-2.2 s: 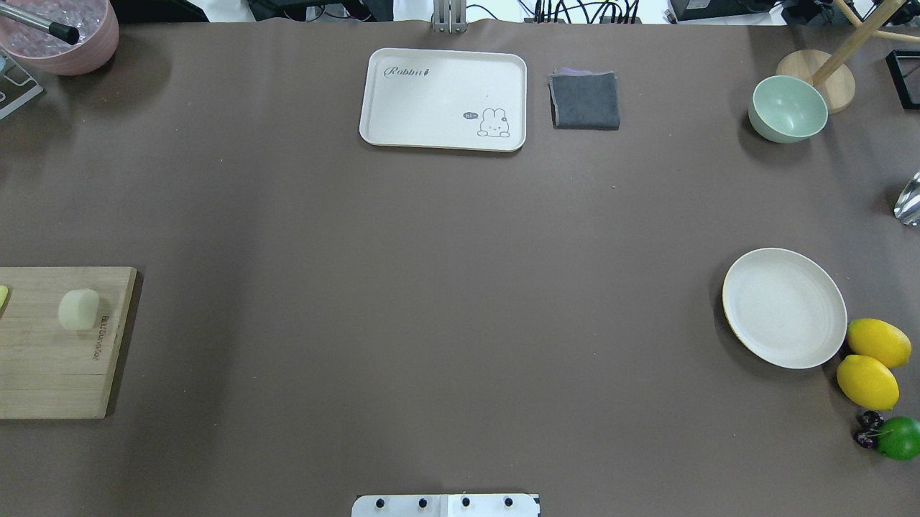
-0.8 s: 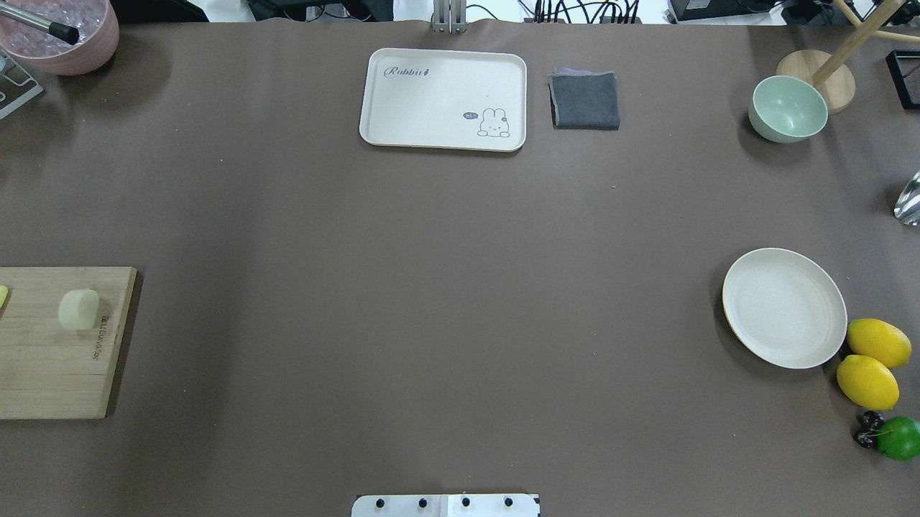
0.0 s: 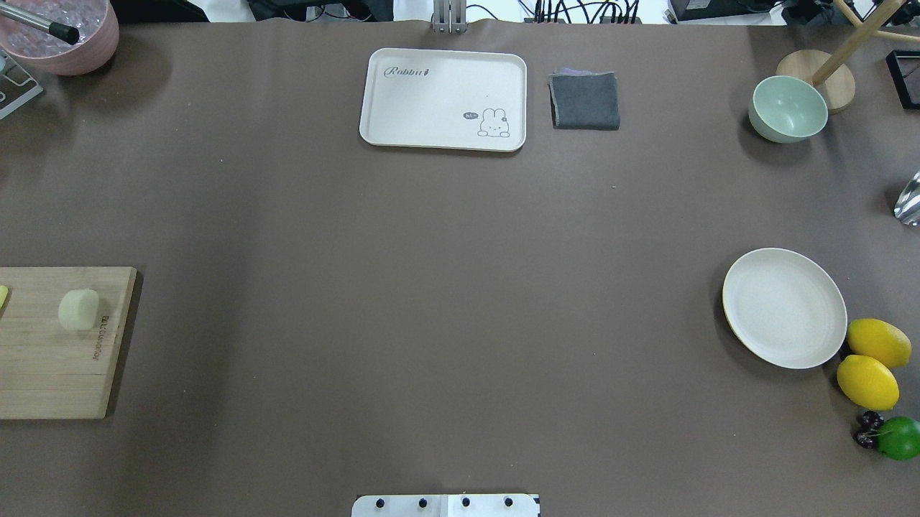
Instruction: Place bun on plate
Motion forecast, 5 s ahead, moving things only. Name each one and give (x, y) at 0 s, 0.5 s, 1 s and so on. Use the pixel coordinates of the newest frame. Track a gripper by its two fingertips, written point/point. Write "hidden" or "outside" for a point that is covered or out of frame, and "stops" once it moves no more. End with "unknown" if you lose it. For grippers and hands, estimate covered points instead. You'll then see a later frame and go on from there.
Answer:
round white plate: (785, 307) (785, 307) (785, 307) (785, 307) (785, 307) (776, 295) (750, 261) (710, 228) (602, 217) (503, 243) (433, 262)
robot's right gripper: outside (915, 199)/outside (854, 220)/(897, 211) (809, 249)/(850, 240) (797, 275)/(836, 265) (803, 281)/(820, 275) (810, 265)/(812, 265) (768, 212)/(770, 212) (652, 214)/(654, 214) (546, 248)/(549, 248) (493, 265)/(496, 265)

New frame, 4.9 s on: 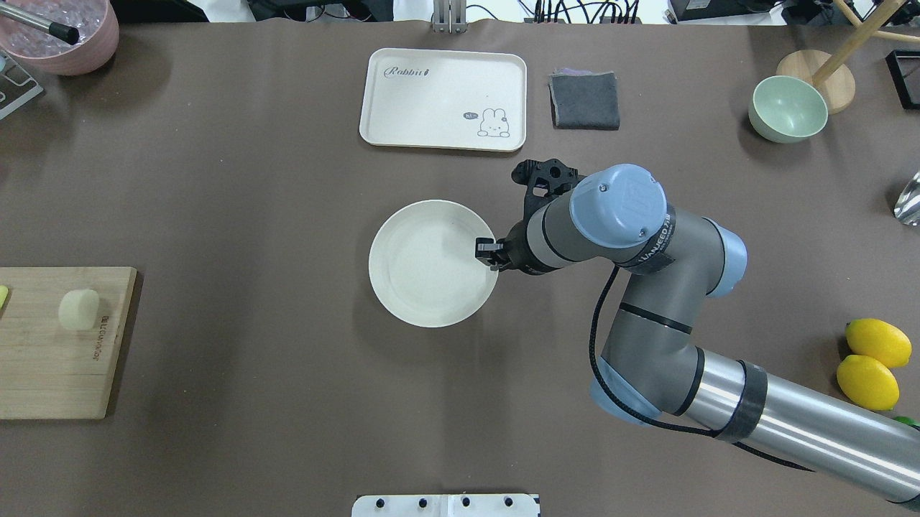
pale steamed bun: (79, 309) (79, 309) (79, 309) (79, 309) (79, 309) (79, 309) (79, 309) (79, 309) (80, 309) (79, 299) (76, 281)
robot's left gripper: outside outside outside outside/(33, 244) (16, 289)/(71, 288) (41, 303)/(95, 305) (57, 307)/(110, 311) (56, 308)/(104, 314) (73, 308)/(94, 311) (80, 306)/(85, 307) (80, 268)/(85, 268)
robot's right gripper: (495, 264)/(497, 265) (485, 260)/(488, 260) (479, 252)/(495, 254) (494, 216)/(544, 226) (550, 208)/(600, 215) (592, 203)/(643, 206) (617, 199)/(667, 202) (622, 197)/(673, 200) (639, 193)/(690, 197) (661, 180)/(713, 186) (691, 178)/(744, 184)

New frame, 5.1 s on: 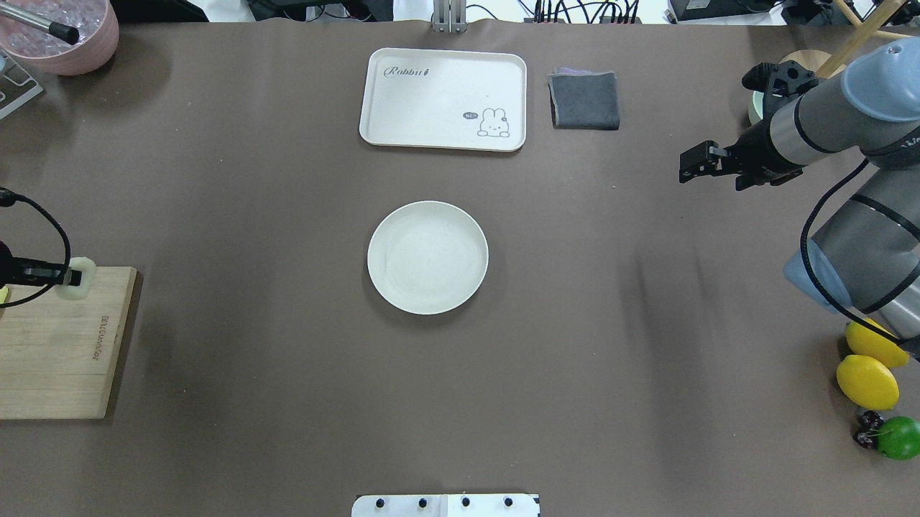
pale steamed bun: (76, 279) (164, 210) (281, 214) (363, 229) (392, 236) (420, 243) stops
robot's left gripper: (87, 261)/(92, 261) (169, 203)/(174, 203) (297, 204)/(302, 204) (391, 234)/(396, 234) (415, 242)/(421, 241) (408, 256)/(436, 253) (413, 256)/(442, 254) (302, 192)/(361, 189) (138, 116)/(200, 113) outside/(14, 88) outside
robot's right gripper: (700, 177)/(753, 183) (825, 171)/(882, 167) outside outside outside outside outside outside outside outside outside

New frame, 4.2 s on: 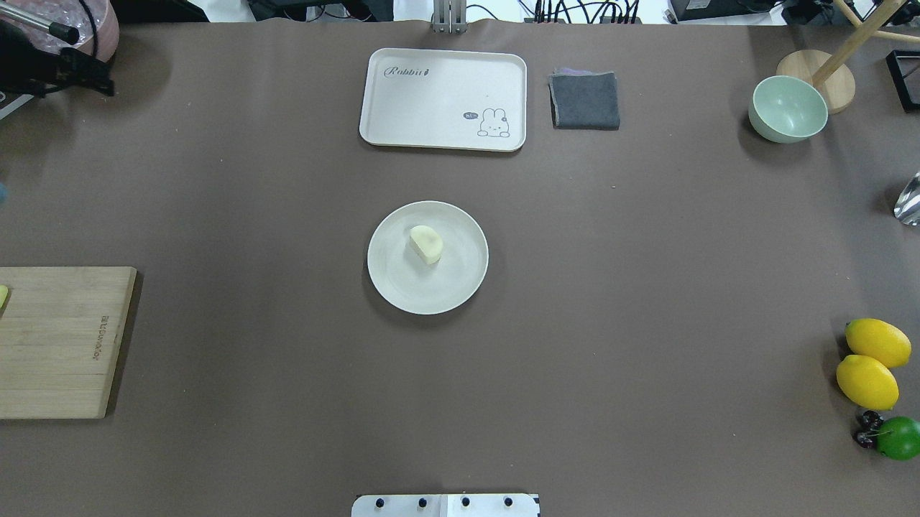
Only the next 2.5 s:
robot's left gripper: (45, 92)/(108, 91) outside outside outside stops

